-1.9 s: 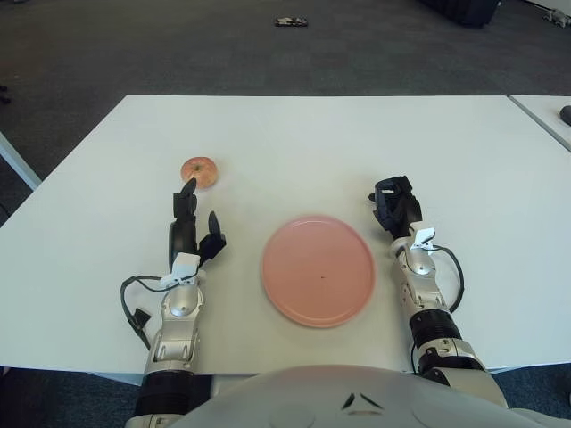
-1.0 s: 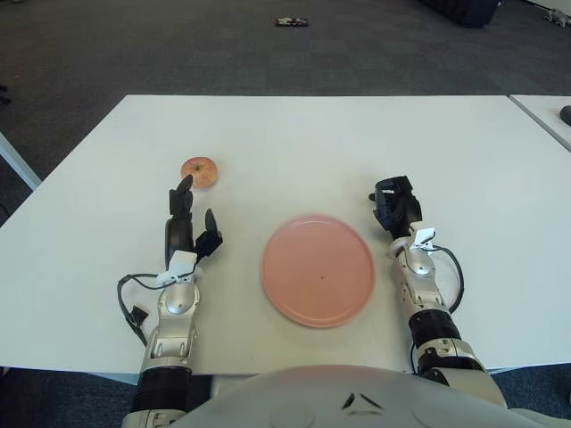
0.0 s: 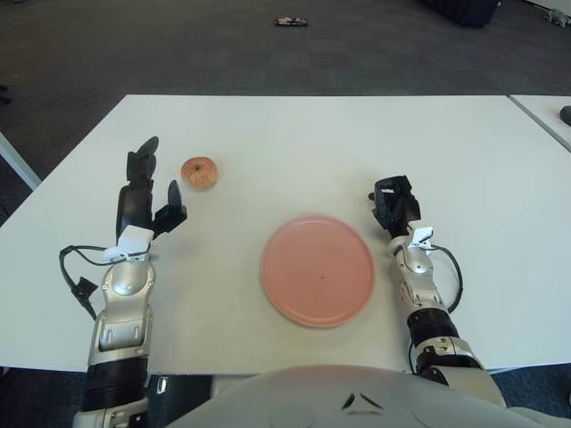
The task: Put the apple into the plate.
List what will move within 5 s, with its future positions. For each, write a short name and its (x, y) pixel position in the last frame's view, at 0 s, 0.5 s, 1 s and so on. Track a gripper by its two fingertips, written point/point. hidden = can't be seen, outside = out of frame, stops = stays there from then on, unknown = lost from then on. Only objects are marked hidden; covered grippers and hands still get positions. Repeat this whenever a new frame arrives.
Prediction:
left gripper: (174, 181)/(156, 138) (142, 136)/(122, 91) (135, 106)/(114, 62) (166, 106)/(145, 67) (190, 121)/(169, 86) (204, 143)/(189, 111) (213, 152)/(204, 119) (215, 165)/(209, 124) (215, 173)/(211, 130) (209, 175)/(207, 134) (205, 175)/(204, 136)

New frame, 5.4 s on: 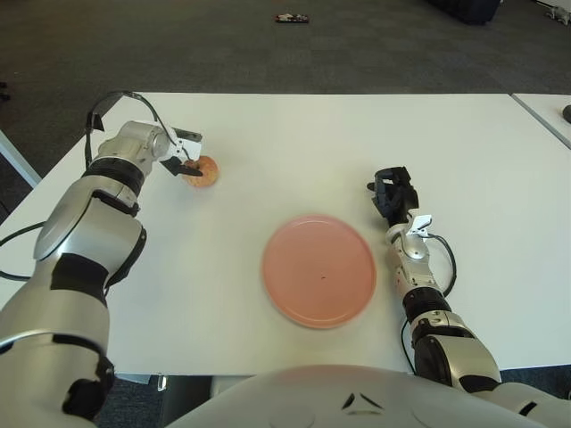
left gripper: (202, 174)/(201, 137) (208, 175)/(205, 133) (211, 174)/(208, 131) (212, 177)/(211, 134) (213, 183)/(213, 142) (214, 188)/(214, 148) stops

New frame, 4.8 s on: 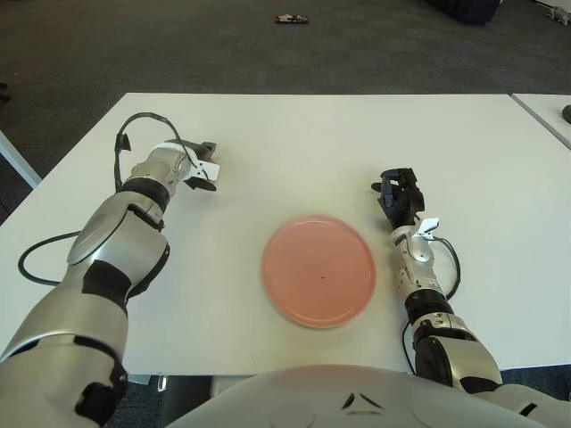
left gripper: (216, 189)/(215, 146) (213, 189)/(211, 150) (212, 193)/(212, 150) (207, 199)/(213, 151) (204, 201)/(213, 153) (206, 198)/(211, 156) (205, 198)/(210, 157) (205, 199)/(209, 159) (207, 197)/(210, 160) (211, 194)/(213, 160) (217, 190)/(214, 157)
right gripper: (372, 186)/(384, 182) (373, 186)/(385, 182) (375, 186)/(386, 182) (376, 186)/(387, 182) (376, 186)/(388, 182) (378, 186)/(390, 181) (379, 186)/(392, 181) stops

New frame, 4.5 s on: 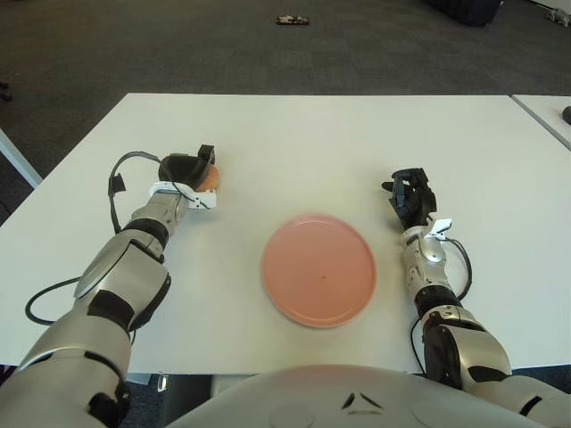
red-yellow apple: (202, 177) (206, 175) (210, 170) (213, 155) (221, 130) (232, 100) (257, 114) (286, 154) (307, 189) (304, 202) (301, 215)
left gripper: (211, 194)/(213, 160) (217, 190)/(214, 157) (223, 183)/(215, 152) (224, 165)/(217, 138) (230, 142)/(225, 109) (240, 117)/(238, 75) (261, 136)/(268, 90) (283, 179)/(303, 132) (300, 215)/(329, 171) (296, 228)/(329, 187) (292, 239)/(327, 202)

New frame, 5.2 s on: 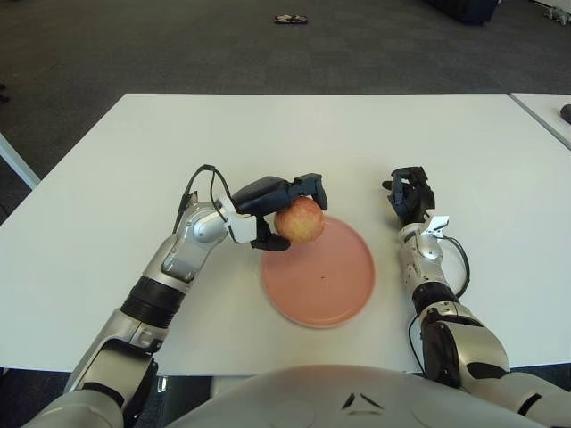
red-yellow apple: (299, 220) (297, 231) (296, 237) (299, 235) (301, 235) (301, 234) (302, 232) (304, 231) (306, 234) (309, 238) (311, 243)
left gripper: (289, 244)/(325, 209) (287, 254)/(323, 222) (286, 259)/(322, 229) (289, 257)/(324, 227) (292, 257)/(327, 226) (292, 256)/(327, 226) (293, 255)/(328, 224) (294, 255)/(328, 221) (297, 260)/(329, 216) (300, 256)/(334, 207) (304, 250)/(339, 197)

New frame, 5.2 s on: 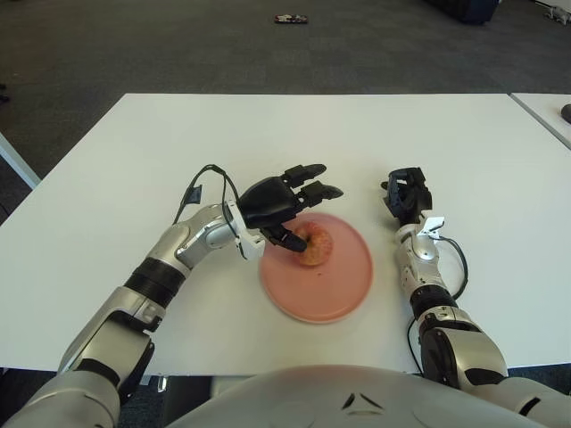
left gripper: (305, 247)/(342, 193) (278, 198)/(290, 142) (252, 150)/(238, 90) (223, 126)/(194, 76) (210, 142)/(185, 103) (206, 154)/(187, 122) (206, 169)/(194, 143) (204, 177)/(195, 153) (211, 182)/(203, 159) (220, 183)/(211, 160) (226, 185)/(217, 160)

